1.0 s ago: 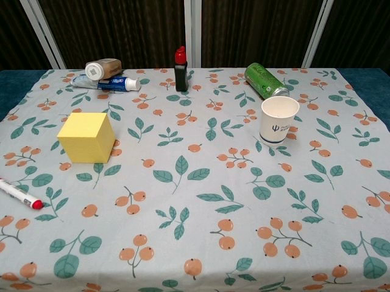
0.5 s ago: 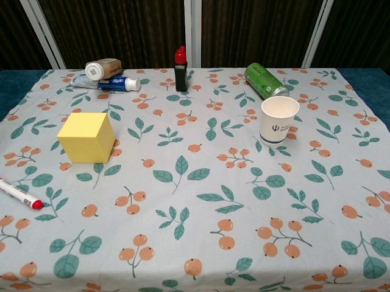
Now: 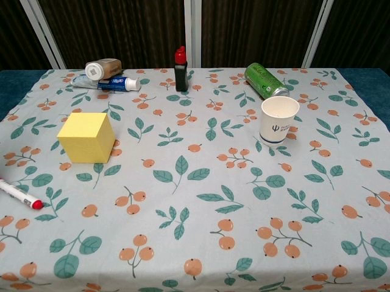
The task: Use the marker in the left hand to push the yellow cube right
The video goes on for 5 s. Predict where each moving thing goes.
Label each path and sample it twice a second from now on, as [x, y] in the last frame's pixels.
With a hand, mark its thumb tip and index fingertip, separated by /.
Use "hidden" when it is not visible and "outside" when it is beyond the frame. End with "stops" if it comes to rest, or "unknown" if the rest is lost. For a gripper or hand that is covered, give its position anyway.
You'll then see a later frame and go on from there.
white marker with red cap: [16, 192] [16, 192] [16, 192] [16, 192] [16, 192] [13, 192] [5, 177] [0, 153] [17, 138] [57, 133] [83, 137]
yellow cube: [87, 137] [87, 137] [87, 137] [87, 137] [87, 137] [87, 137] [87, 137] [87, 137] [87, 137] [97, 138] [121, 142]
left robot hand: outside [0, 186]/[2, 165] [0, 192]/[14, 173] [2, 195]/[16, 179] [4, 194]/[12, 181] [2, 194]/[7, 182] [0, 180]/[1, 169] [0, 159]/[0, 146] [9, 144]/[9, 133] [42, 138]/[43, 128] [69, 142]/[71, 132]

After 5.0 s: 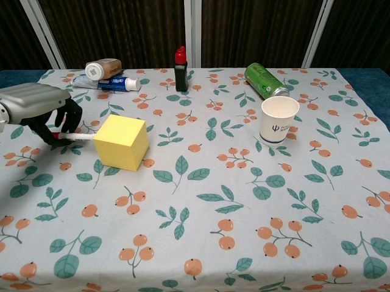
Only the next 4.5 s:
white marker with red cap: [83, 137] [111, 143] [98, 149] [122, 155] [148, 151] [169, 147] [182, 144] [160, 134] [112, 131] [96, 145]
yellow cube: [121, 142] [150, 150] [151, 152] [168, 153] [199, 150] [223, 149] [237, 145] [238, 146] [235, 148] [235, 148]
left robot hand: [69, 142]/[71, 132] [94, 147]/[96, 137] [84, 153]/[87, 143] [106, 158]/[108, 148] [134, 155]/[138, 144] [158, 151]/[163, 142] [172, 148]/[175, 138] [148, 138]/[152, 128] [94, 132]/[103, 117] [69, 140]/[89, 119]

